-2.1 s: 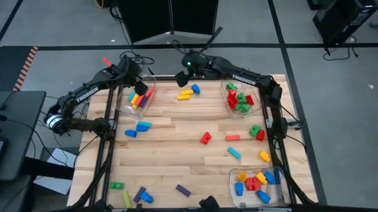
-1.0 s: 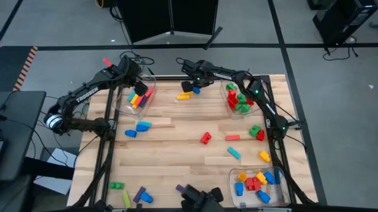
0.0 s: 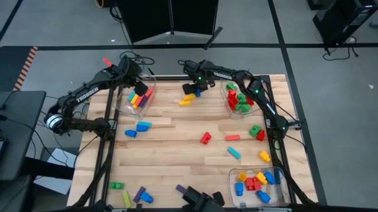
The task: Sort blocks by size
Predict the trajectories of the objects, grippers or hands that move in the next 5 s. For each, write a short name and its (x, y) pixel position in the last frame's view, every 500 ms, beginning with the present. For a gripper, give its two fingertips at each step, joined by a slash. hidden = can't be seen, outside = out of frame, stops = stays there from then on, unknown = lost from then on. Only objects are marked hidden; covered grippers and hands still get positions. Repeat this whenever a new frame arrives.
blue toy block: (197, 92) (201, 98) hidden hidden (259, 178) (258, 183) (256, 185) (252, 190) (247, 196) stops
robot's left gripper: (134, 79)/(141, 85) (134, 79)/(141, 85) (143, 88)/(149, 95) (149, 96)/(155, 103) (157, 104)/(161, 113) (166, 111)/(169, 120) (169, 112)/(171, 121) (169, 112)/(171, 121) (169, 112)/(171, 121) (169, 111)/(171, 121) (168, 109)/(171, 118)
robot's right gripper: (195, 94)/(199, 93) (198, 100)/(203, 97) (211, 106)/(216, 103) (241, 140)/(247, 138) (259, 177)/(265, 175) (260, 190)/(265, 187) (257, 191)/(263, 188) (257, 193)/(265, 188) (262, 169)/(271, 165) (268, 153)/(279, 148) (263, 157)/(274, 153)

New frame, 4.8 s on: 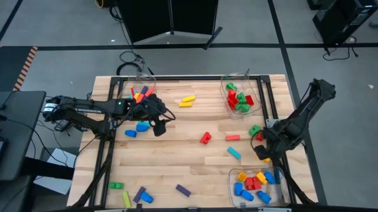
robot's left gripper: (168, 110)/(171, 120) (168, 107)/(171, 117) (167, 107)/(171, 116) (167, 106)/(171, 116) (167, 105)/(171, 115) (167, 105)/(171, 115) (167, 105)/(171, 115) (169, 104)/(173, 114) (169, 104)/(173, 114) (169, 107)/(173, 117) (163, 118)/(167, 128)
robot's right gripper: (264, 156)/(275, 152) (262, 159)/(273, 154) (258, 159)/(269, 153) (260, 160)/(270, 152) (259, 161)/(267, 153) (265, 161)/(269, 156) (259, 156)/(263, 152) (246, 145)/(251, 143) (258, 170)/(263, 168) (263, 191)/(269, 189) (257, 192)/(263, 190)

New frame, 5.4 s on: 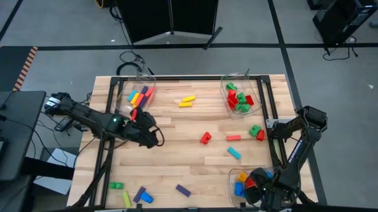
robot's left gripper: (154, 119)/(159, 128) (153, 119)/(158, 128) (142, 122)/(147, 131) (139, 125)/(144, 134) (135, 129)/(139, 138) (129, 129)/(130, 139) (130, 130)/(130, 139) (130, 129)/(130, 138) (135, 129)/(136, 138) (134, 131)/(135, 138) (132, 130)/(132, 138)
robot's right gripper: (254, 194)/(260, 192) (255, 195)/(263, 191) (257, 169)/(264, 166) (249, 146)/(256, 143) (244, 140)/(252, 138) (244, 140)/(252, 137) (244, 140)/(251, 137) (242, 139)/(250, 136) (241, 141)/(248, 138) stops

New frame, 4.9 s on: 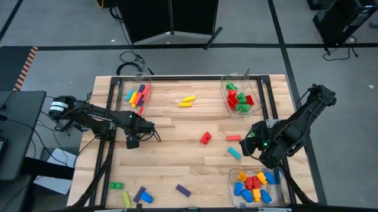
robot's left gripper: (131, 130)/(132, 138) (134, 131)/(133, 139) (134, 134)/(132, 142) (140, 136)/(137, 144) (143, 139)/(140, 148) (144, 136)/(139, 148) (136, 130)/(129, 141) (132, 130)/(126, 140) (131, 135)/(129, 139) (144, 139)/(143, 144) (158, 130)/(160, 135)
robot's right gripper: (239, 143)/(246, 140) (239, 143)/(246, 140) (239, 142)/(246, 139) (238, 141)/(245, 137) (238, 141)/(245, 137) (238, 141)/(245, 137) (238, 141)/(245, 137) (236, 135)/(243, 132) (236, 135)/(243, 132) (235, 137)/(242, 133) (235, 138)/(242, 134)

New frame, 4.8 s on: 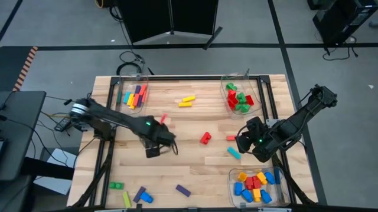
blue toy block: hidden (174, 124) (184, 125) (193, 125) (193, 126) (193, 128) (195, 128) (199, 128) (211, 131) (239, 152) (257, 179)
robot's left gripper: (152, 135)/(152, 140) (174, 123)/(176, 128) (188, 126)/(189, 131) (192, 125)/(192, 131) (192, 126)/(193, 132) (193, 126)/(193, 131) (196, 127)/(196, 132) (196, 125)/(197, 132) (195, 120)/(196, 130) stops
robot's right gripper: (235, 138)/(242, 134) (233, 139)/(239, 135) (214, 145)/(215, 135) (199, 145)/(199, 131) (192, 137)/(194, 125) (190, 136)/(192, 125) (189, 136)/(189, 129) (189, 137)/(189, 131) (202, 136)/(203, 130) (234, 161)/(237, 158) (255, 188)/(260, 185)

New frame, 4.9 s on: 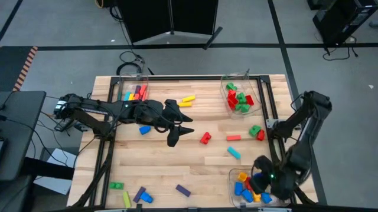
blue toy block: (258, 177) (256, 185) (253, 187) stops
robot's left gripper: (193, 121)/(194, 130) (193, 120)/(194, 129) (193, 120)/(195, 129) (192, 120)/(193, 130) (178, 119)/(181, 128) (154, 116)/(159, 124) (153, 117)/(157, 125) (167, 115)/(170, 123) (174, 103)/(178, 110) (182, 99)/(184, 106) (182, 102)/(184, 109)
robot's right gripper: (254, 185)/(259, 183) (258, 195)/(263, 192) (257, 195)/(264, 191) (260, 195)/(267, 191) (253, 169)/(258, 165) (236, 137)/(241, 134) (228, 134)/(233, 131) (228, 132)/(233, 130) (227, 132)/(232, 130) stops

